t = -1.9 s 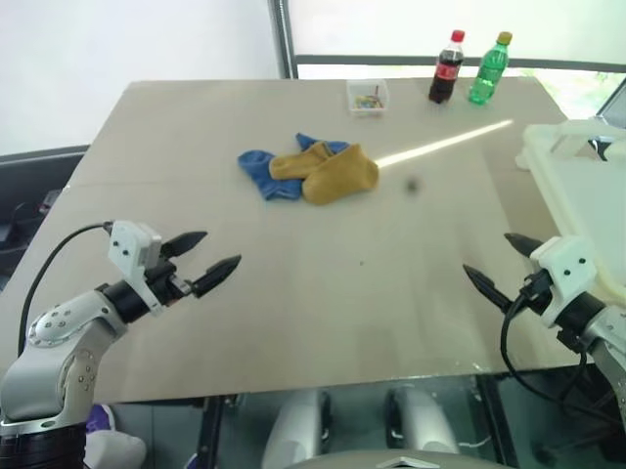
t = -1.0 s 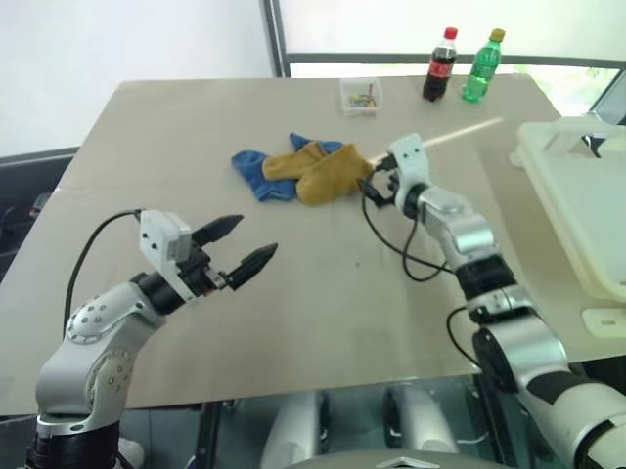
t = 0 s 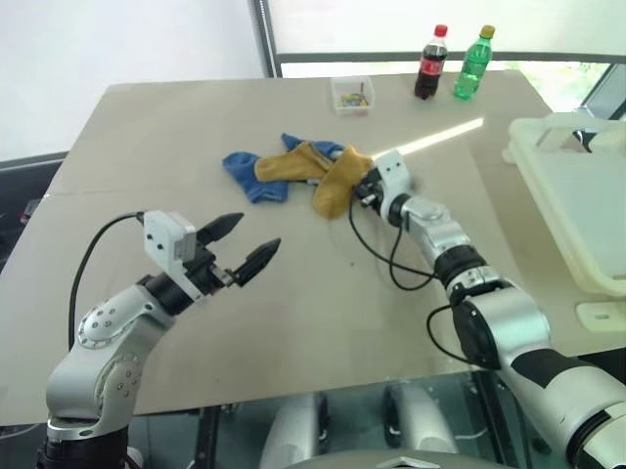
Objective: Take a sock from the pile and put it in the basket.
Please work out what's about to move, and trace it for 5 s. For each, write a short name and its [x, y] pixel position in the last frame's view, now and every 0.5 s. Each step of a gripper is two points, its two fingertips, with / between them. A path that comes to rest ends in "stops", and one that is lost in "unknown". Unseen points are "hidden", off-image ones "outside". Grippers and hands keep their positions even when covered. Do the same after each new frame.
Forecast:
mustard yellow sock: [341, 182] [340, 182] [334, 187] [315, 206] [311, 210] [316, 213] [337, 225] [356, 249] [376, 272] [388, 286] [388, 286]
left gripper: [244, 213]/[282, 238] [246, 212]/[284, 235] [244, 219]/[281, 242] [244, 216]/[281, 239] [248, 220]/[286, 243] [246, 220]/[284, 243] [252, 221]/[289, 244] [274, 234]/[305, 261] [297, 247]/[322, 278] [319, 258]/[341, 291] [334, 268]/[351, 298]
right gripper: [372, 168]/[354, 188] [342, 193]/[317, 210] [335, 201]/[319, 216] [331, 210]/[308, 230] [353, 179]/[336, 200] [362, 185]/[351, 201] [382, 225]/[373, 230] [411, 241]/[396, 250] [440, 256]/[419, 269] [443, 264]/[431, 272] [433, 267]/[421, 275]

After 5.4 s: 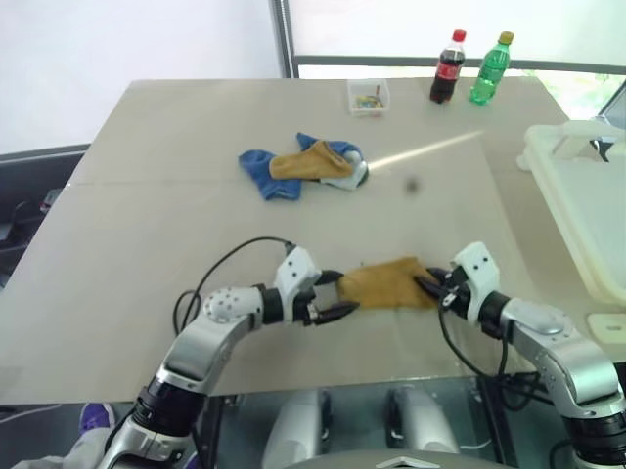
mustard yellow sock: [311, 163] [311, 163] [311, 163] [311, 163] [311, 163] [311, 163] [311, 163] [311, 163] [309, 164] [303, 173] [297, 190]
left gripper: [345, 276]/[360, 304] [334, 275]/[347, 296] [322, 273]/[335, 295] [329, 265]/[344, 287] [310, 236]/[330, 253] [266, 193]/[292, 203] [311, 170]/[336, 179] [334, 161]/[359, 166] [328, 163]/[343, 165] [318, 180]/[325, 182] [308, 206]/[313, 211]
right gripper: [425, 269]/[413, 278] [424, 273]/[412, 283] [421, 274]/[408, 292] [424, 256]/[405, 278] [406, 205]/[382, 224] [369, 163]/[348, 183] [408, 190]/[380, 222] [447, 203]/[410, 237] [453, 202]/[415, 235] [447, 204]/[410, 238] [437, 207]/[403, 243]

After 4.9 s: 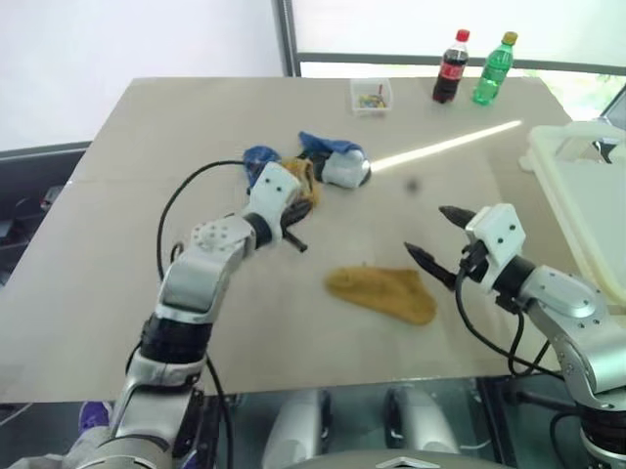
mustard yellow sock: [296, 186] [354, 218] [380, 234] [382, 238] [383, 237] [385, 237] [387, 228] [380, 266] [383, 280] [386, 284] [388, 286]
left gripper: [307, 199]/[313, 203] [372, 227]/[375, 232] [396, 208]/[409, 220] [365, 178]/[382, 192] [337, 198]/[353, 209] [343, 225]/[350, 230] [351, 220]/[353, 223] [335, 254]/[337, 257] [339, 268]/[341, 271] [329, 265]/[343, 274] [321, 265]/[343, 278]
right gripper: [438, 207]/[404, 242] [436, 211]/[401, 246] [455, 218]/[418, 244] [457, 219]/[419, 239] [441, 222]/[406, 240] [427, 231]/[405, 242] [423, 225]/[412, 230] [416, 262]/[405, 267] [420, 283]/[410, 288] [431, 273]/[416, 286] [421, 280]/[410, 290]

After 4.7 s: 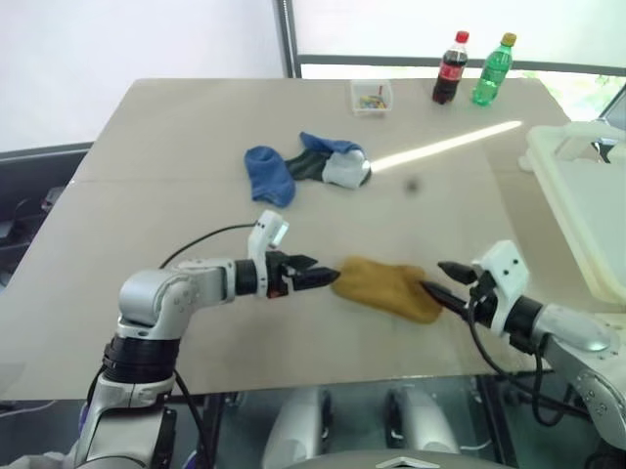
mustard yellow sock: [387, 293] [389, 294] [395, 293] [401, 292] [409, 291] [413, 291] [414, 295] [424, 304] [424, 300] [435, 301] [443, 304]
mustard yellow sock: [386, 285] [388, 287] [393, 286] [399, 284] [410, 281] [415, 281] [415, 288] [426, 298] [425, 294] [435, 296] [441, 299]
left gripper: [319, 261]/[341, 274] [322, 268]/[344, 281] [352, 267]/[372, 283] [377, 264]/[394, 283] [404, 266]/[419, 286] [420, 264]/[435, 278] [419, 281]/[434, 294] [426, 292]/[439, 308] [424, 283]/[435, 299] [424, 279]/[438, 304] [433, 287]/[446, 313]
right gripper: [437, 263]/[419, 281] [411, 291]/[404, 296] [410, 293]/[403, 298] [411, 296]/[404, 299] [409, 297]/[403, 301] [410, 299]/[404, 303] [411, 303]/[406, 308] [424, 311]/[422, 316] [421, 307]/[417, 312] [433, 305]/[429, 311] [447, 278]/[442, 285]

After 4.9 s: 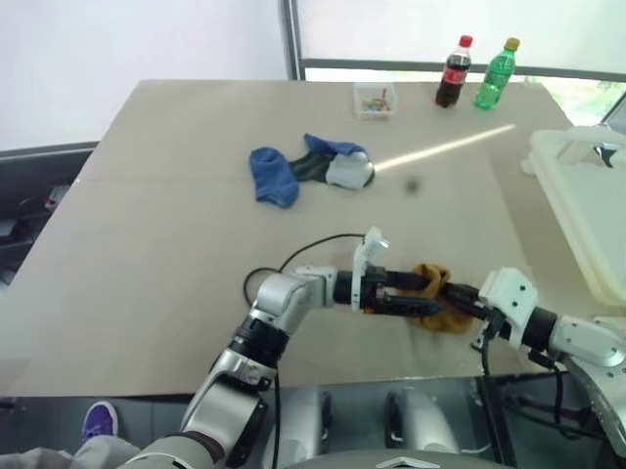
mustard yellow sock: [441, 301] [449, 317] [443, 317] [441, 323] [449, 339] [440, 339] [437, 287] [520, 193] [575, 162] [574, 171] [576, 174]
mustard yellow sock: [439, 296] [449, 313] [443, 313] [441, 321] [449, 337] [440, 337] [437, 286] [520, 191] [575, 160] [574, 169] [576, 172]
left gripper: [430, 281]/[444, 308] [445, 310]/[452, 336] [425, 293]/[436, 318] [371, 270]/[384, 306] [321, 255]/[328, 299] [340, 257]/[344, 305] [355, 249]/[362, 297] [364, 226]/[379, 271] [360, 213]/[381, 254] [354, 207]/[378, 246] [304, 217]/[332, 249]
right gripper: [445, 284]/[440, 291] [453, 253]/[447, 258] [455, 273]/[436, 299] [454, 289]/[433, 317] [459, 304]/[439, 329] [447, 314]/[434, 331] [440, 271]/[431, 279] [527, 184]/[521, 189] [585, 156]/[576, 164] [595, 144]/[582, 143] [539, 189]/[508, 200]

